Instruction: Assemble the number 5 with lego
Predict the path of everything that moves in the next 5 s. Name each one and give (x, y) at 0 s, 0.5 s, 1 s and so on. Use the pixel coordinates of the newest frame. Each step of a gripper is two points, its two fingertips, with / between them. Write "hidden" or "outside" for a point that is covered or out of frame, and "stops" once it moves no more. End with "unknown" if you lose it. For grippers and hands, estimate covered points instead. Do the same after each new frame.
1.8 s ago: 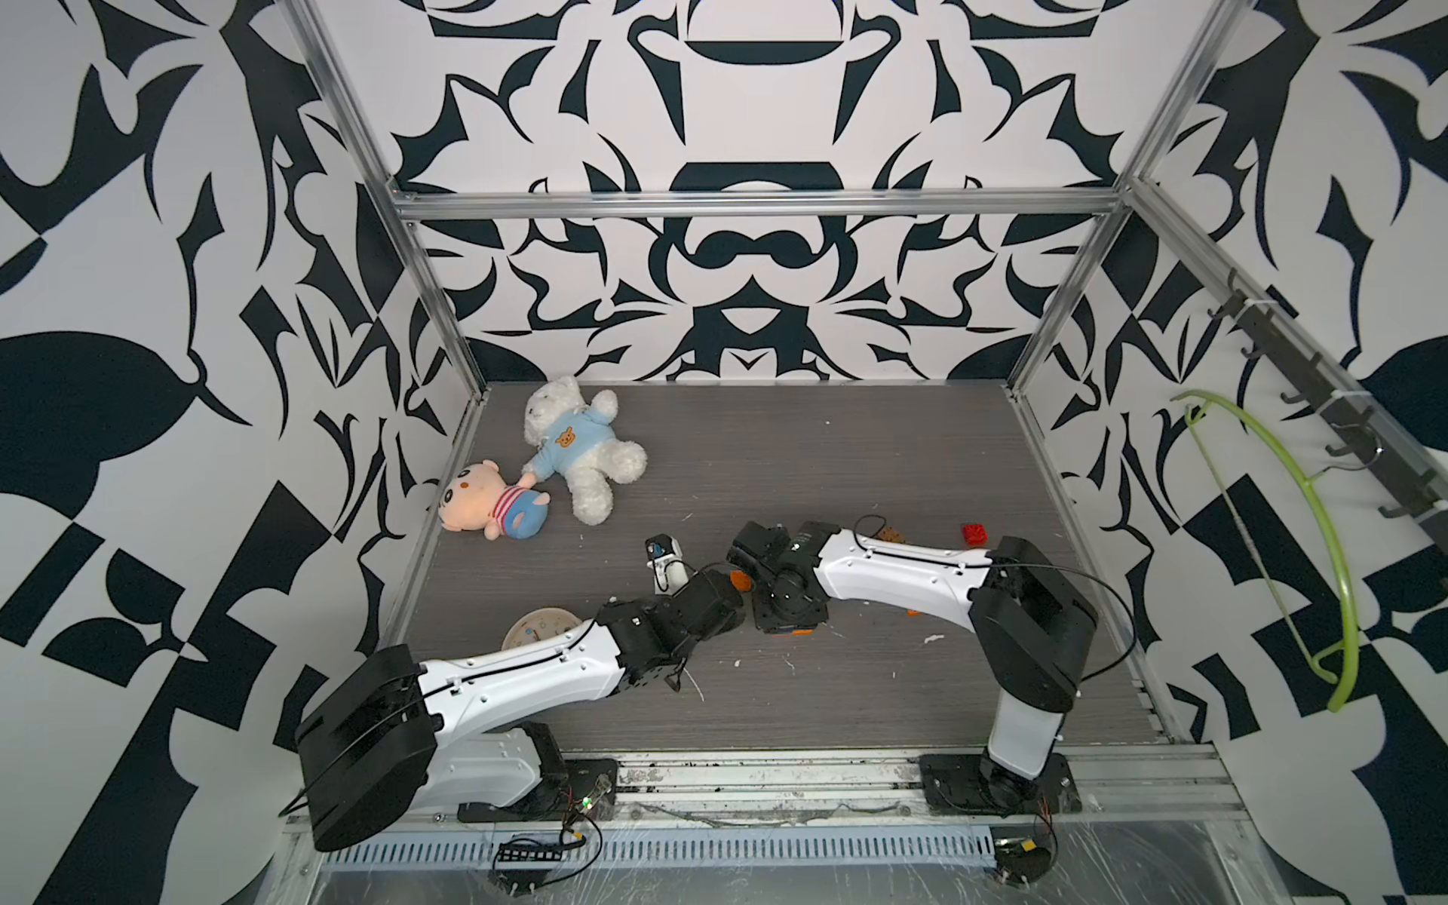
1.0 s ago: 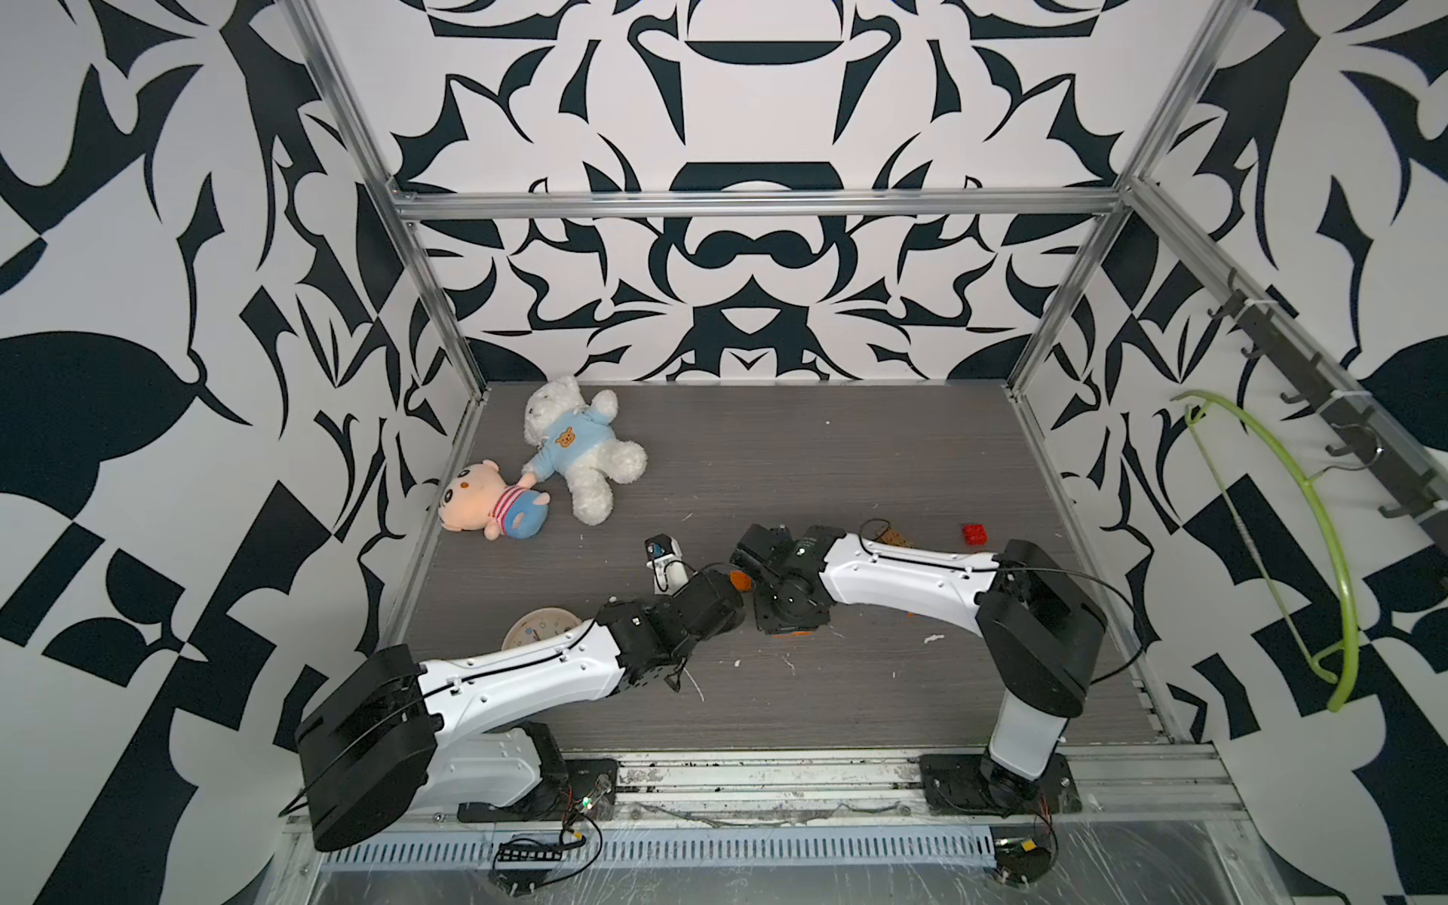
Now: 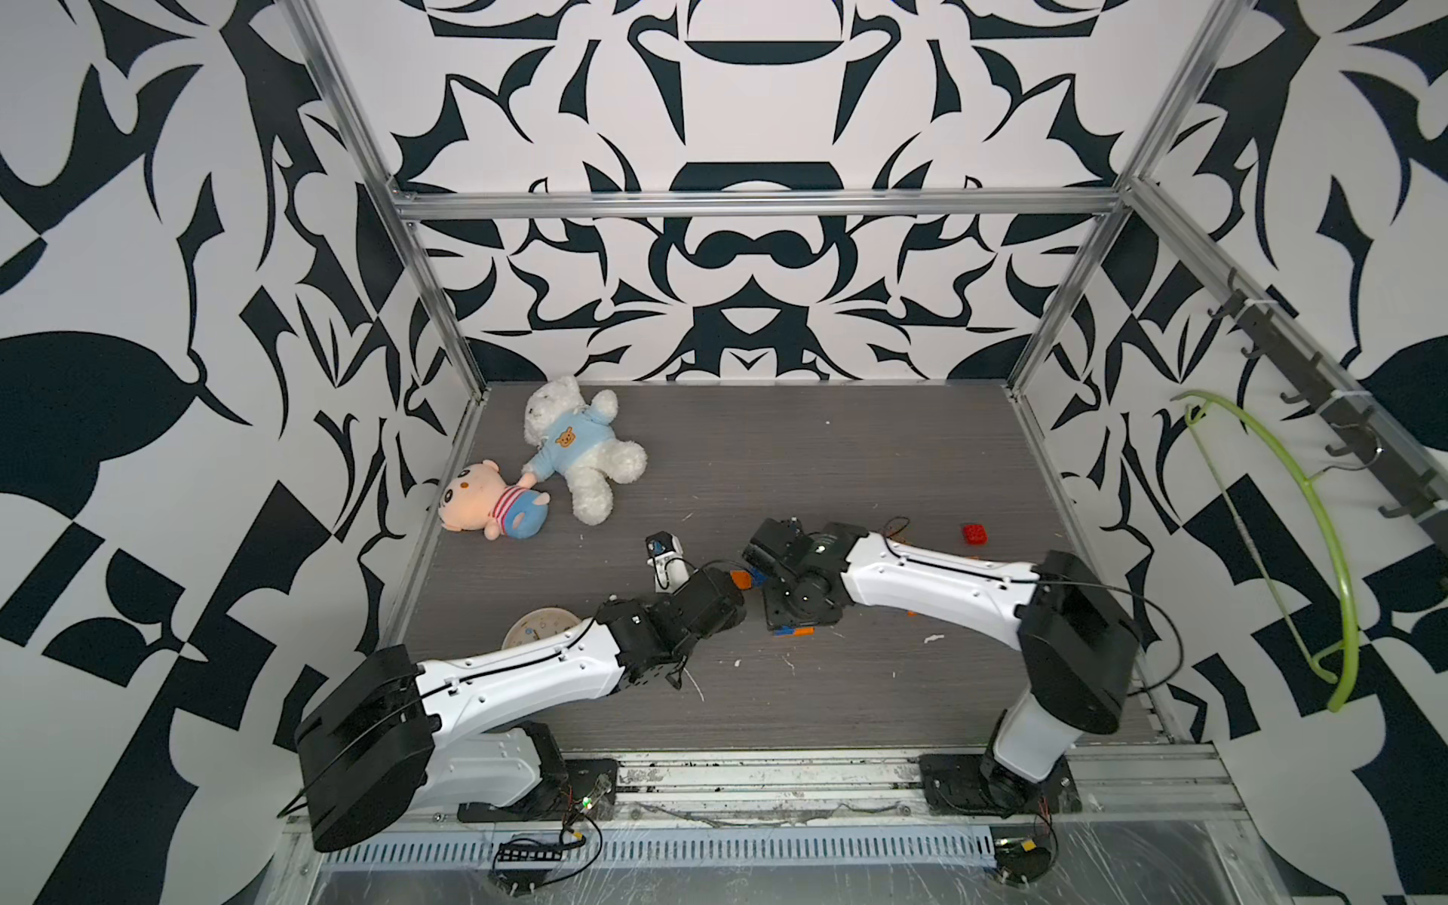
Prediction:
long orange lego brick: hidden (914, 597) (914, 597) (914, 597) (900, 601) hidden hidden (853, 598) stops
lime green lego brick: hidden (878, 559) (878, 559) (878, 559) (876, 557) hidden hidden hidden hidden (912, 566) (912, 566)
robot's left gripper: (675, 604)/(731, 585) (705, 587)/(762, 574) (727, 584)/(784, 575) (727, 585)/(784, 576) (725, 584)/(783, 575) (720, 584)/(777, 573) (715, 583)/(772, 571) (718, 584)/(776, 575) stops
robot's right gripper: (775, 614)/(808, 612) (876, 577)/(918, 590) (887, 576)/(929, 591) (892, 589)/(926, 600) (895, 594)/(919, 600) (834, 615)/(869, 620) (821, 601)/(858, 605) (832, 592)/(884, 600) stops

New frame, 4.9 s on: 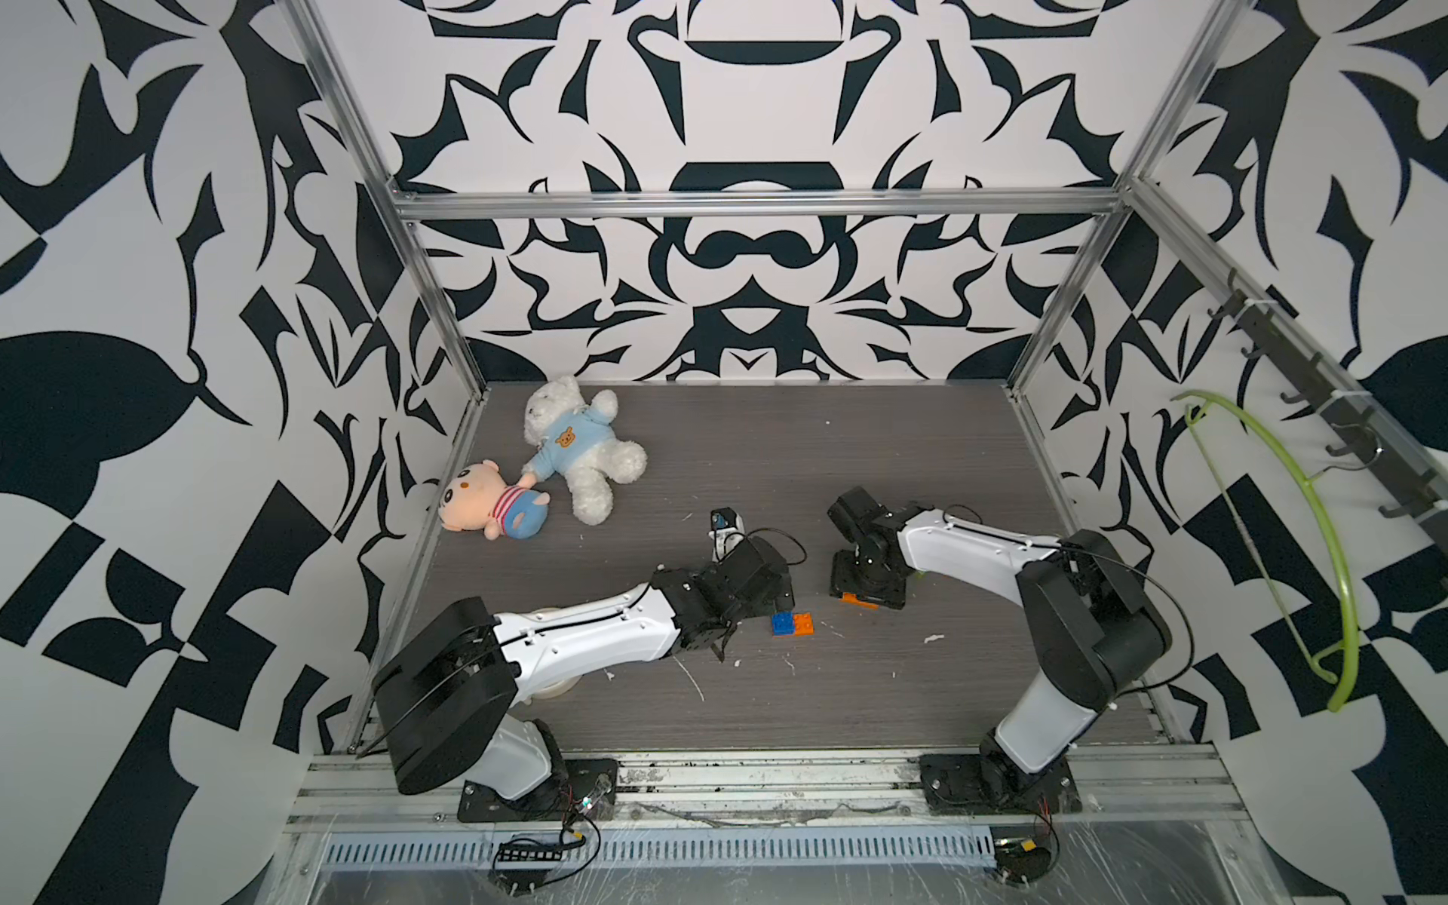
long orange lego brick: (860, 597) (853, 602) (834, 607) (807, 616) (799, 620) stops
robot's left gripper: (728, 584)/(786, 576) (728, 585)/(785, 577) (705, 599)/(761, 585) (685, 606)/(741, 588) stops
robot's right gripper: (839, 593)/(877, 601) (839, 594)/(877, 599) (809, 608)/(848, 605) (779, 618)/(816, 610) stops

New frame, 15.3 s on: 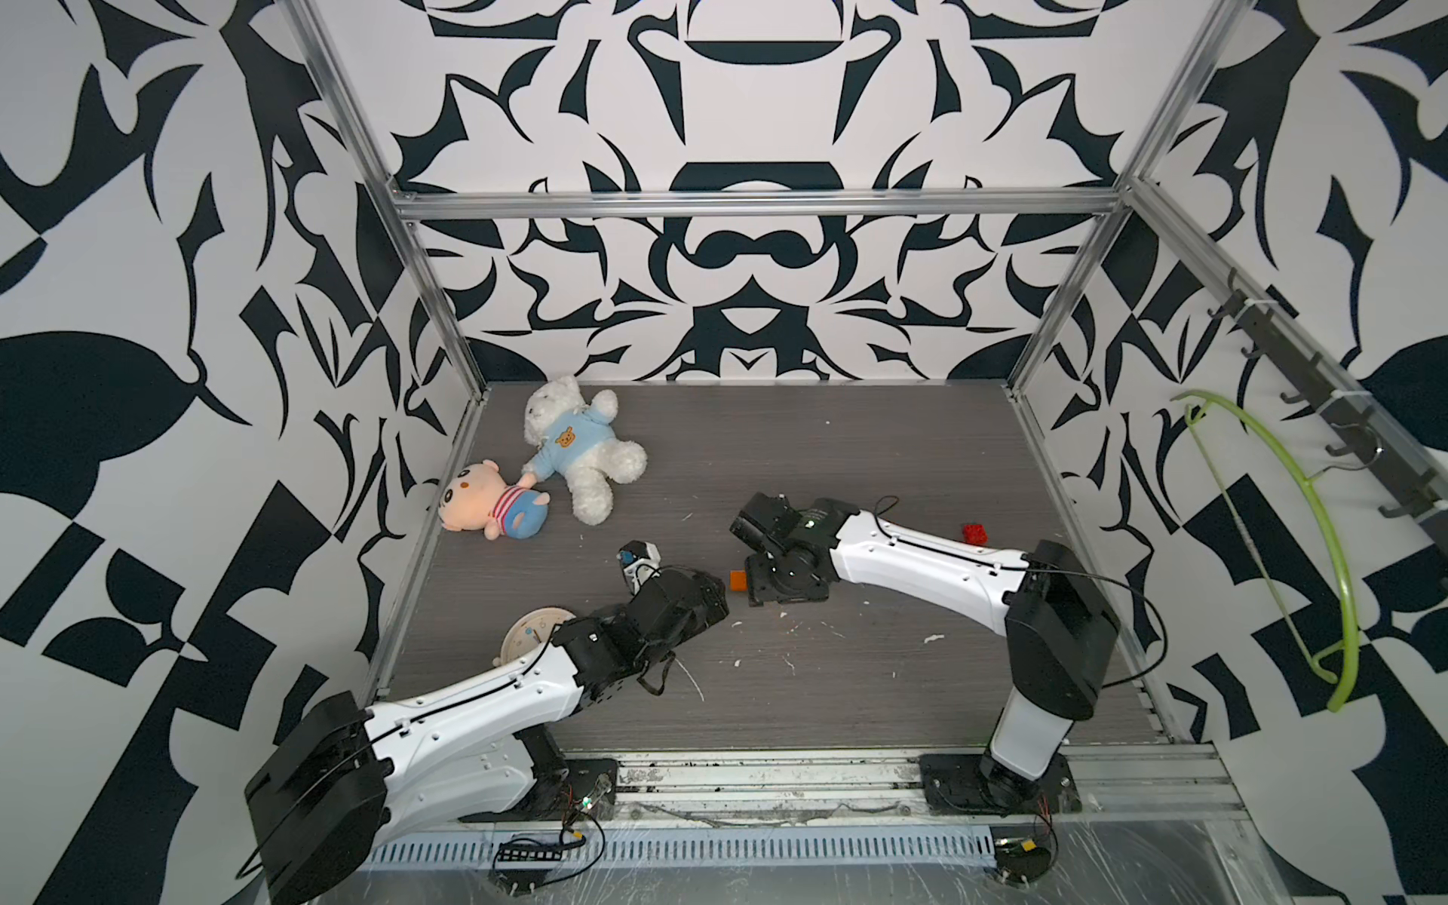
robot's left gripper: (674, 611)/(722, 585) (648, 602)/(690, 571) (653, 602)/(696, 573) stops
robot's right gripper: (756, 593)/(797, 591) (730, 579)/(769, 576) stops

